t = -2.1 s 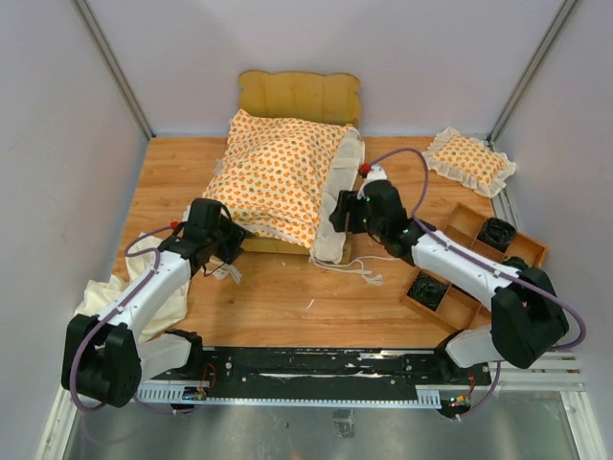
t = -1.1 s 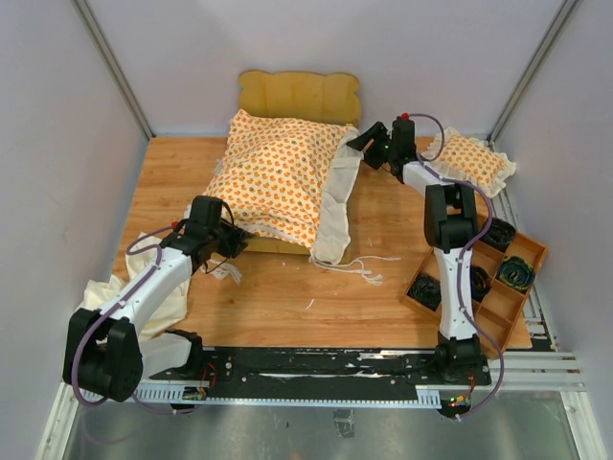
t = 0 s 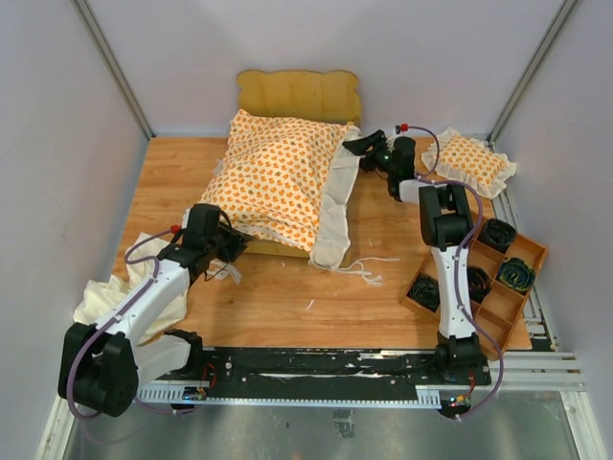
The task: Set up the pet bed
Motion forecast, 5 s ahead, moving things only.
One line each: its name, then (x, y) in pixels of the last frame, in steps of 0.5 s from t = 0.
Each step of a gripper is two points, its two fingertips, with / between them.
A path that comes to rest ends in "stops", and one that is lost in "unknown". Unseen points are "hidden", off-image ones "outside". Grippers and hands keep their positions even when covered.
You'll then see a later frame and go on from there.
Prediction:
wooden pet bed frame with scalloped headboard: (292, 172) (293, 177) (301, 181) (318, 186) (334, 187) (338, 191) (343, 205) (342, 201) (338, 180) (337, 174) (337, 174)
large orange-patterned mattress with ruffle and ties: (284, 182) (283, 192) (286, 197) (295, 201) (307, 197) (308, 200) (311, 213) (311, 209) (313, 187) (313, 181) (313, 181)
robot's left gripper: (245, 244)/(248, 237) (237, 248)/(241, 242) (230, 249)/(234, 244) (225, 229)/(229, 227) (227, 200)/(229, 199) (214, 191)/(230, 182) (224, 229)/(240, 224) (240, 237)/(249, 232) (240, 194)/(242, 193) (226, 192)/(240, 185) (232, 233)/(243, 230)
robot's right gripper: (344, 144)/(348, 152) (347, 157)/(351, 165) (354, 165)/(359, 173) (369, 198)/(374, 207) (375, 210)/(380, 221) (375, 221)/(384, 232) (393, 230)/(405, 237) (395, 226)/(408, 232) (386, 211)/(398, 217) (389, 206)/(405, 209) (392, 204)/(408, 205)

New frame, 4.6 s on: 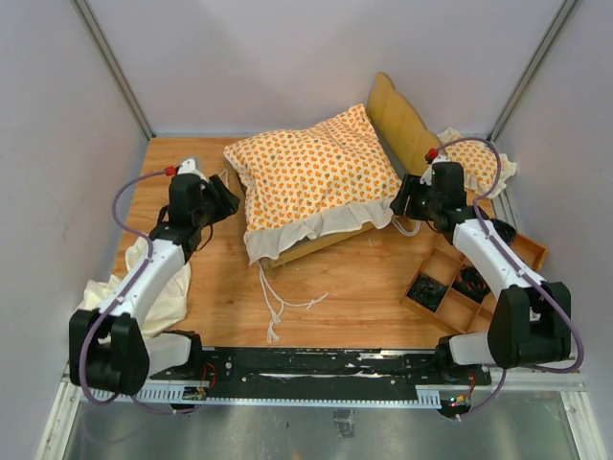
robot's left gripper: (223, 204)/(238, 198) (237, 237)/(248, 234) (253, 235)/(253, 234) (262, 229)/(263, 229) (266, 230)/(267, 229) (257, 227)/(264, 227) (255, 247)/(262, 247) (260, 260)/(265, 259) (255, 261)/(260, 260) (258, 273)/(262, 271) (263, 272)/(267, 270)
robot's right gripper: (391, 205)/(409, 208) (384, 209)/(399, 209) (334, 234)/(347, 227) (291, 246)/(301, 228) (282, 237)/(282, 236) (304, 202)/(304, 202) (306, 194)/(306, 194) stops

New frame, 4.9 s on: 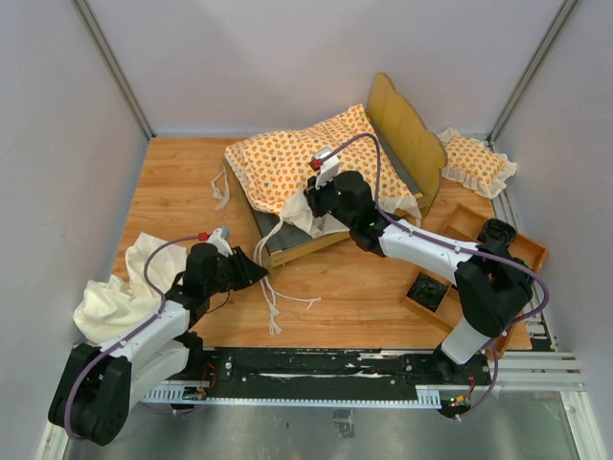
robot's left gripper: (262, 272)/(267, 270) (266, 270)/(266, 270) (263, 246)/(263, 246) (263, 235)/(263, 235) (268, 211)/(268, 211) (276, 200)/(276, 200) (276, 197)/(276, 197) (276, 191)/(276, 191) (279, 195)/(279, 195) (289, 210)/(289, 210) (289, 216)/(289, 216)

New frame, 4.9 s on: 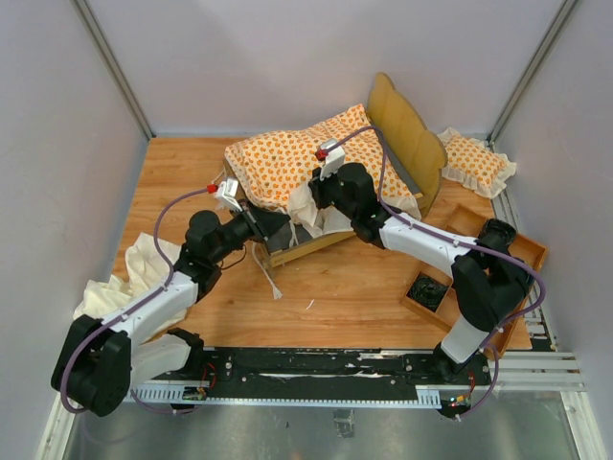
robot's left gripper: (289, 216)/(289, 216) (288, 219)/(288, 219) (284, 231)/(284, 231) (280, 231)/(280, 231) (278, 233)/(278, 233) (276, 232)/(276, 232) (273, 226)/(273, 226) (257, 229)/(266, 225) (225, 231)/(233, 227) (235, 251)/(244, 246) (242, 244)/(242, 244)
robot's right gripper: (308, 184)/(308, 184) (308, 184)/(308, 184) (303, 194)/(307, 192) (315, 213)/(330, 203) (304, 271)/(315, 259) (286, 271)/(299, 257) (272, 259)/(284, 246) (287, 258)/(287, 258) (295, 275)/(295, 275) (293, 273)/(293, 273) (292, 291)/(293, 291)

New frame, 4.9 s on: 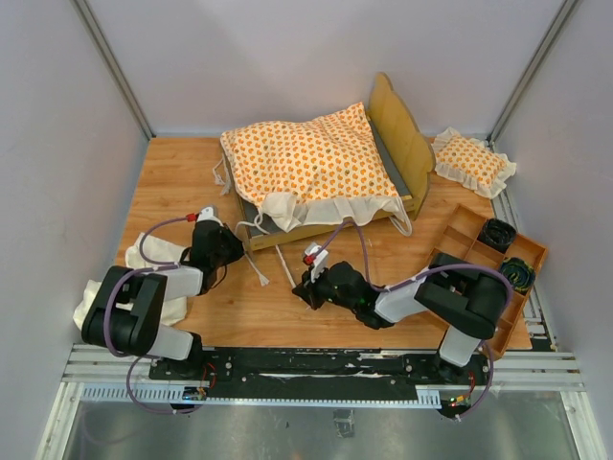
robot's left gripper: (242, 244)/(243, 243) (234, 236)/(234, 236) (237, 245)/(237, 245) (259, 275)/(259, 275) (257, 275)/(264, 271) (243, 212)/(251, 208) (252, 217)/(259, 213) (256, 211)/(256, 211) (255, 205)/(256, 205) stops
robot's right gripper: (292, 290)/(293, 290) (294, 289)/(294, 289) (293, 283)/(293, 283) (292, 287)/(292, 287) (291, 288)/(291, 288) (290, 288)/(290, 288) (289, 289)/(289, 289) (290, 289)/(290, 289) (293, 293)/(293, 293) (284, 278)/(290, 272) (259, 236)/(263, 231)

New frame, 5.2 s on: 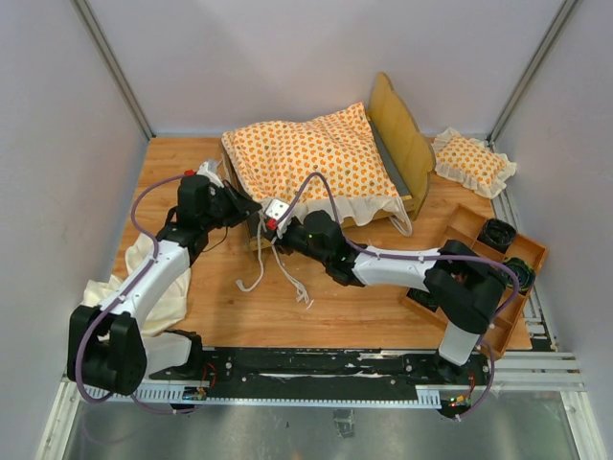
robot's left gripper: (260, 206)/(260, 205) (261, 210)/(261, 210) (254, 211)/(257, 209) (248, 213)/(256, 210) (247, 217)/(254, 213) (254, 208)/(254, 208) (258, 208)/(258, 208) (259, 209)/(259, 209) (259, 211)/(259, 211) (254, 210)/(254, 210) (251, 213)/(256, 210)
robot's right gripper: (262, 232)/(267, 224) (269, 224)/(273, 216) (263, 215)/(263, 215) (260, 214)/(260, 214) (259, 213)/(259, 213) (267, 208)/(267, 208) (275, 215)/(277, 211) (263, 217)/(265, 213) (260, 220)/(261, 217) stops

